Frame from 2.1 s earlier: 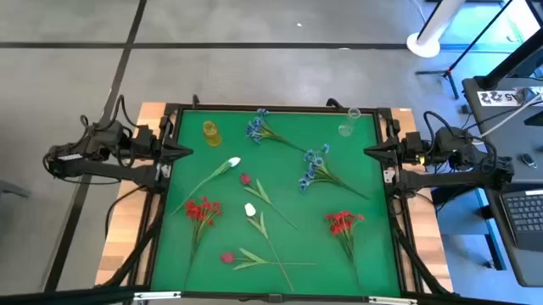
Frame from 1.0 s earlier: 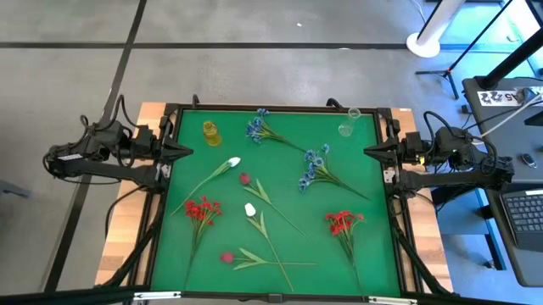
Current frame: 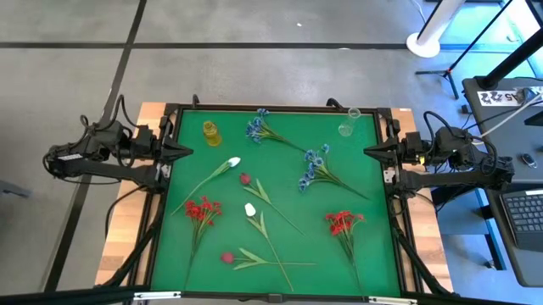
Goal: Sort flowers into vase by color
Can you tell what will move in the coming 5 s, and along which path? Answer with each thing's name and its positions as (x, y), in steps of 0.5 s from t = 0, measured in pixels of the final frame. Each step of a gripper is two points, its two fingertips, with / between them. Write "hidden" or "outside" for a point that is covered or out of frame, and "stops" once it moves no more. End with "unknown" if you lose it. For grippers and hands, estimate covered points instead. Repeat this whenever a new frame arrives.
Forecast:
robot's right gripper: (364, 153)/(364, 151) (364, 153)/(363, 151) (364, 153)/(363, 151) (364, 153)/(363, 151) (364, 153)/(363, 151) (364, 153)/(364, 151) (357, 148)/(357, 147) (341, 162)/(342, 161) (342, 157)/(343, 155) (340, 176)/(341, 175) (343, 184)/(347, 177)

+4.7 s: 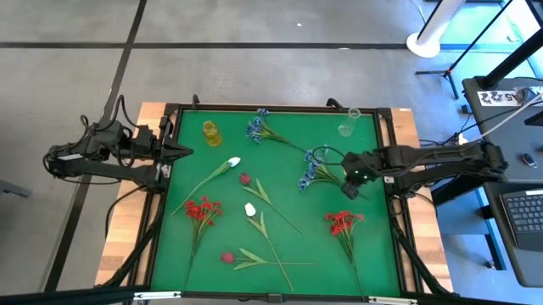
blue flower bunch: (322, 172) (322, 172) (322, 172) (322, 169) (330, 139) (338, 108) (354, 78) (356, 67) (358, 79) (352, 97) (350, 102)
robot's right gripper: (345, 181)/(346, 180) (341, 180)/(348, 169) (335, 181)/(343, 172) (333, 183)/(338, 177) (326, 174)/(327, 172) (337, 126)/(338, 126) (350, 94)/(350, 93) (353, 79)/(354, 78) (355, 92)/(356, 92) (349, 98)/(359, 95) (344, 108)/(357, 103)

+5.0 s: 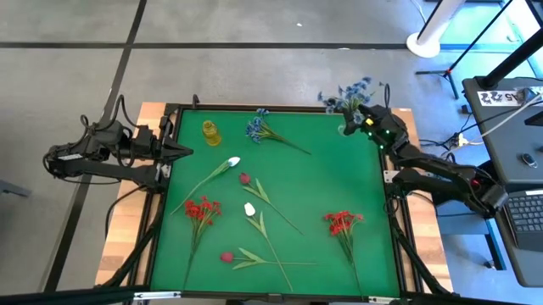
robot's right gripper: (344, 108)/(357, 103) (348, 122)/(360, 117) (341, 137)/(346, 127) (334, 138)/(342, 125) (350, 119)/(364, 110) (349, 134)/(359, 121) (301, 151)/(306, 133) (282, 149)/(290, 134) (282, 141)/(291, 129) (284, 145)/(293, 133) (284, 148)/(285, 147)

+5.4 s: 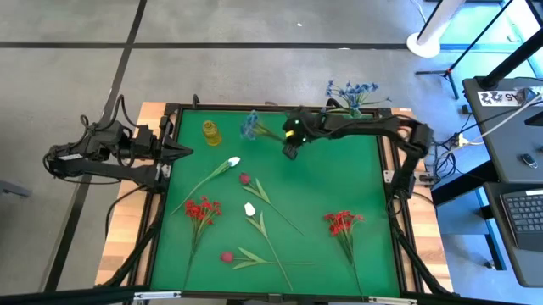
blue flower bunch: (352, 98) (352, 98) (352, 98) (352, 98) (352, 98) (351, 99) (351, 99) (347, 102) (344, 106) stops
blue flower bunch: (260, 129) (277, 94) (341, 80) (365, 73) (378, 68) (371, 68) (363, 69) (356, 74) (350, 80) (352, 84) (354, 88)
robot's right gripper: (282, 143)/(282, 142) (300, 119)/(300, 118) (344, 107)/(345, 107) (362, 101)/(363, 101) (369, 96)/(369, 96) (363, 94)/(364, 94) (359, 92)/(360, 92) (356, 95)/(356, 95) (347, 103)/(350, 101) (343, 107)/(350, 104) (344, 112)/(349, 109)

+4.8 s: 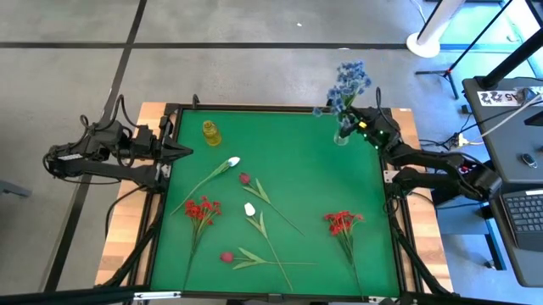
blue flower bunch: (341, 104) (347, 108) (350, 114) (349, 117) stops
blue flower bunch: (351, 86) (358, 91) (362, 99) (361, 105) (360, 106) stops
robot's left gripper: (193, 152)/(193, 152) (193, 152)/(193, 152) (193, 152)/(193, 152) (193, 152)/(193, 152) (193, 152)/(193, 152) (193, 152)/(193, 152) (193, 152)/(193, 152) (193, 152)/(193, 152) (193, 152)/(193, 152) (242, 147)/(242, 147) (284, 147)/(284, 147)
robot's right gripper: (342, 110)/(348, 107) (345, 115)/(349, 113) (346, 121)/(350, 119) (345, 123)/(355, 117) (348, 119)/(359, 112) (350, 122)/(361, 115) stops

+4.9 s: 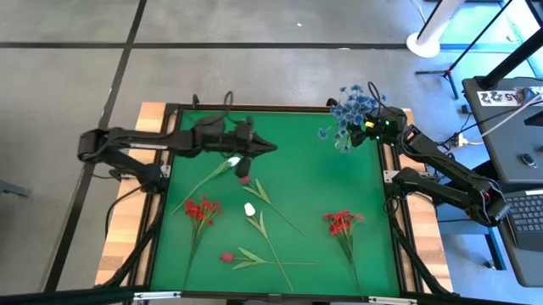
blue flower bunch: (348, 121) (348, 121) (347, 122) (347, 122) (347, 122) (343, 121) (340, 120) (337, 120) (340, 125) (344, 129) (347, 128)
blue flower bunch: (359, 109) (359, 109) (358, 109) (357, 109) (356, 109) (352, 108) (347, 109) (342, 111) (348, 114) (352, 116) (357, 116)
robot's left gripper: (278, 148)/(278, 148) (304, 137)/(304, 137) (323, 136)/(323, 136) (315, 125)/(315, 127) (315, 129)/(317, 139) (312, 136)/(314, 146) (311, 140)/(313, 150) stops
robot's right gripper: (349, 125)/(360, 119) (349, 124)/(360, 119) (349, 124)/(360, 119) (347, 126)/(358, 120) (347, 126)/(358, 120) (344, 123)/(353, 118) (339, 123)/(348, 118) (334, 126)/(343, 121) (340, 130)/(348, 123) (344, 132)/(352, 126) (348, 128)/(357, 120)

